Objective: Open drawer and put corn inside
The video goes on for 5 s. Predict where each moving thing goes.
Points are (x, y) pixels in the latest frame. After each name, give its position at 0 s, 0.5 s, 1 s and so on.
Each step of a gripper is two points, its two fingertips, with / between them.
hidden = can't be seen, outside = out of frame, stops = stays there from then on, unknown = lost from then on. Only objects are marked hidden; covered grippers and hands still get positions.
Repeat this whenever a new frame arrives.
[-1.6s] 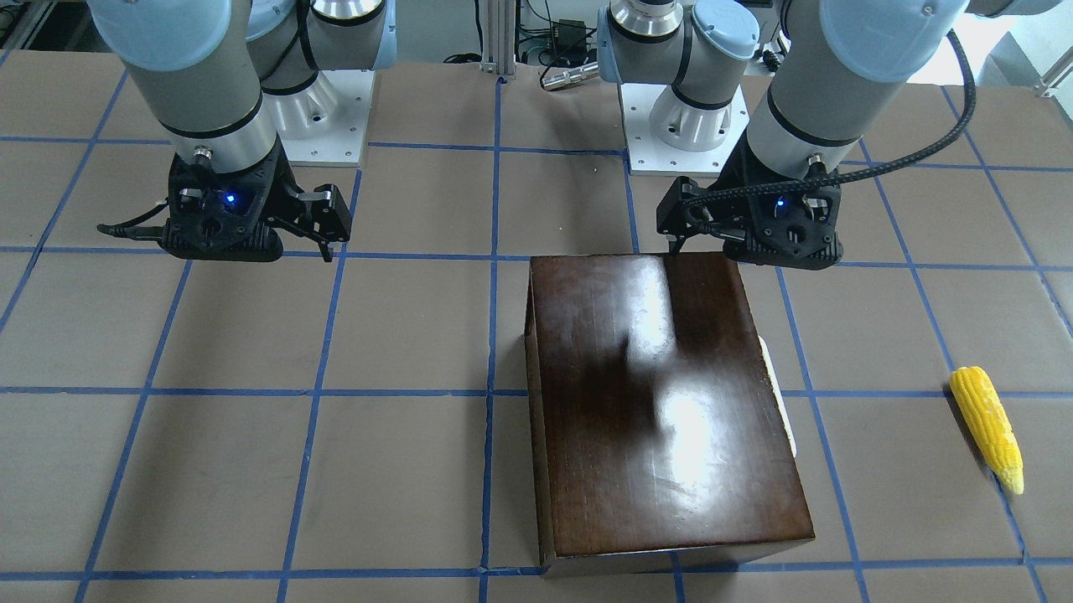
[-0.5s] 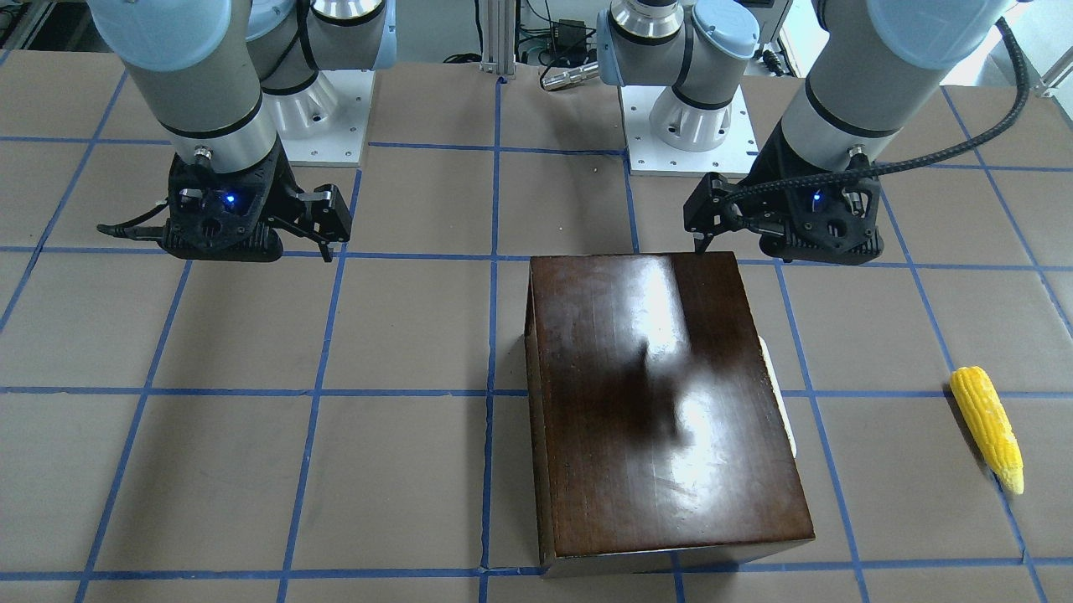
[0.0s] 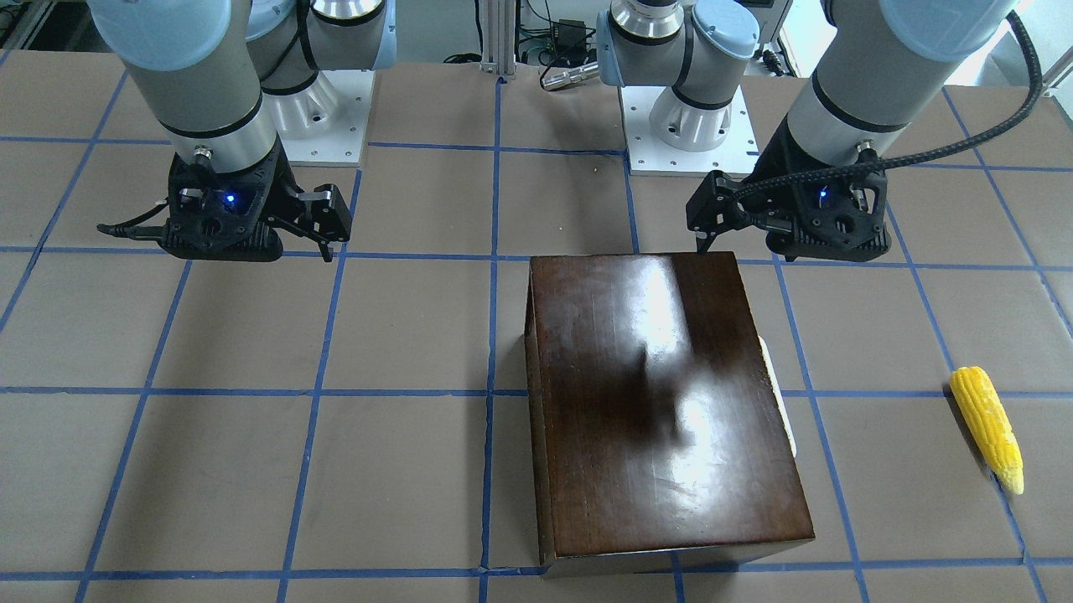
robot's left gripper: (778, 256)/(699, 249) (776, 256)/(696, 248) (782, 260)/(702, 252) (842, 278)/(762, 271) (912, 325)/(844, 317) (892, 371)/(833, 362) (854, 390)/(802, 380) (827, 399)/(780, 388) (816, 402)/(770, 391) (810, 403)/(765, 393) (802, 402)/(758, 392)

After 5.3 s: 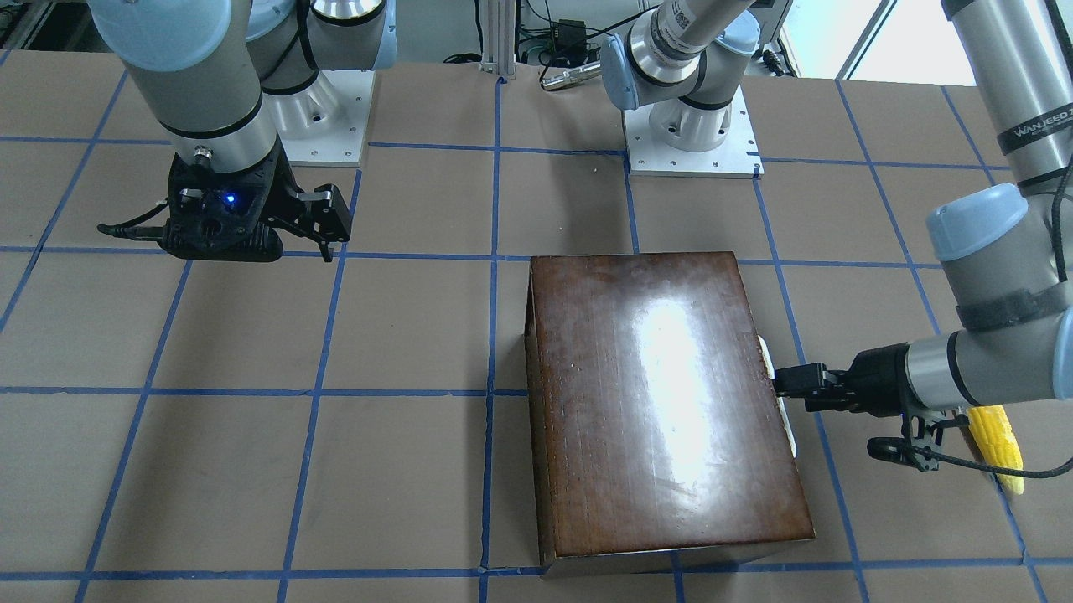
wooden drawer with white handle: (666, 404) (670, 404) (675, 404) (682, 403) (690, 403) (698, 402) (706, 402) (714, 402) (725, 402) (742, 402) (751, 402)
robot's left gripper: (801, 404)/(757, 392) (806, 407)/(761, 393) (815, 410)/(768, 395) (824, 411)/(777, 396) (838, 410)/(790, 395) (842, 410)/(794, 395) (854, 412)/(804, 397) (867, 414)/(818, 398) (882, 415)/(830, 398) (896, 414)/(845, 397) (909, 418)/(857, 400)

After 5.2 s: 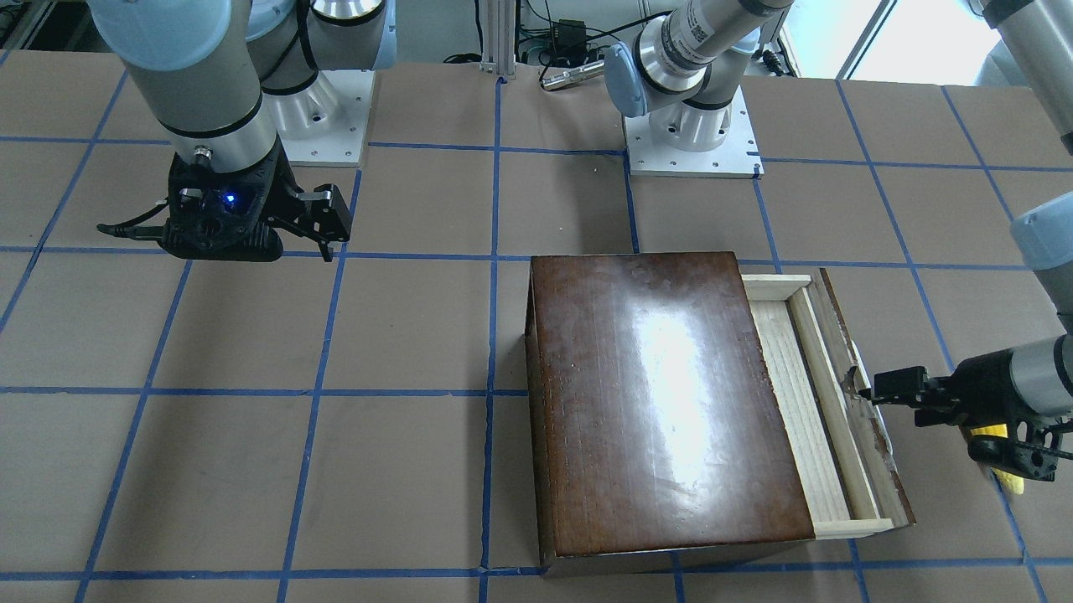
yellow corn cob: (987, 427) (987, 427) (987, 427) (987, 427) (987, 427) (987, 427) (987, 427) (987, 427) (993, 427) (1001, 426) (1010, 426)
robot's left gripper: (915, 418)/(863, 400) (927, 419)/(875, 401) (932, 415)/(880, 397) (975, 407)/(920, 391) (1049, 402)/(988, 393) (1052, 403)/(994, 407) (1035, 416)/(981, 424) (1016, 420)/(965, 429) (1005, 423)/(962, 430) (1004, 425)/(981, 428) (1027, 423)/(1002, 426)

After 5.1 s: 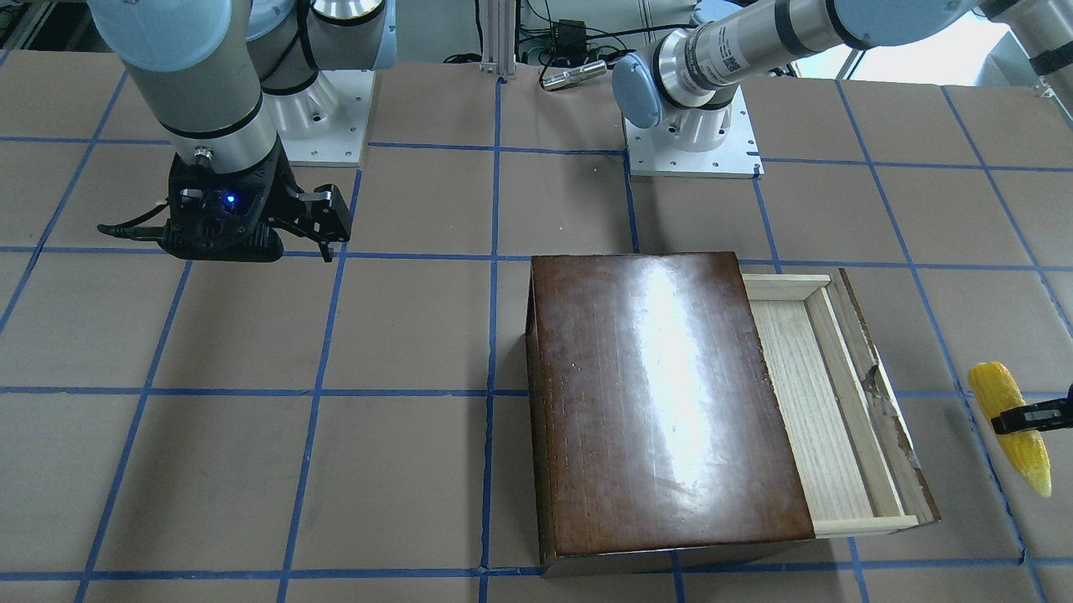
yellow corn cob: (1011, 425) (986, 415) (935, 404) (886, 396) (845, 400) (818, 404) (817, 411) (816, 418) stops
robot's left gripper: (1028, 423)/(1004, 425) (1024, 412)/(1007, 412) (977, 397)/(957, 396) (888, 393)/(870, 392) (832, 397)/(816, 397) (817, 404)/(802, 404) (816, 416)/(800, 417) (843, 411)/(789, 412) (871, 387)/(805, 386) (852, 361)/(773, 351) (770, 323)/(687, 306)

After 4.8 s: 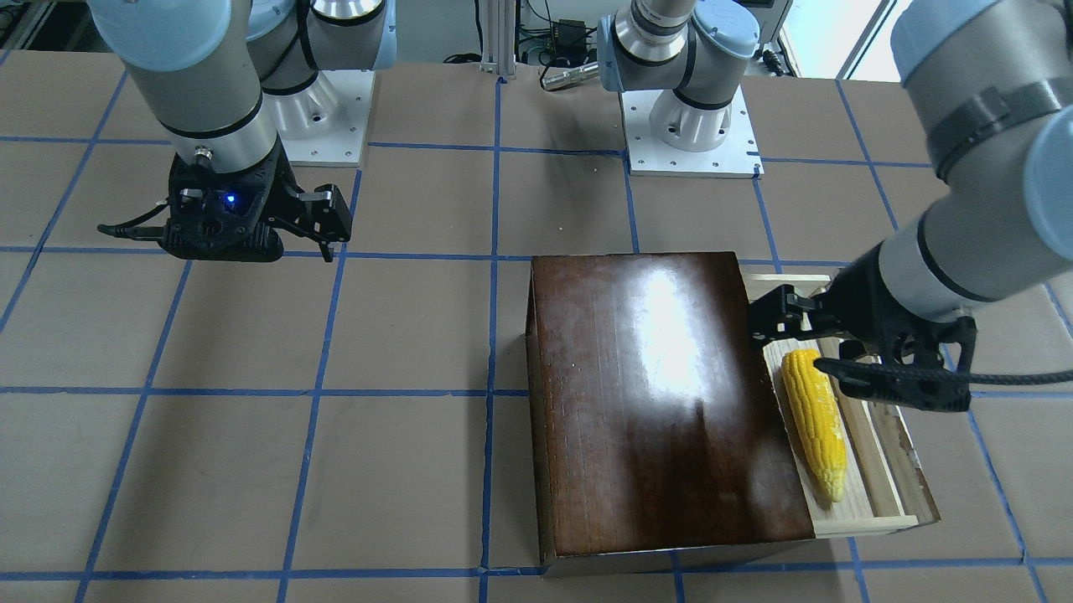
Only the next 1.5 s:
robot's left gripper: (806, 342)/(723, 326) (747, 300)/(665, 285) (740, 286)/(663, 273) (744, 280)/(666, 268)

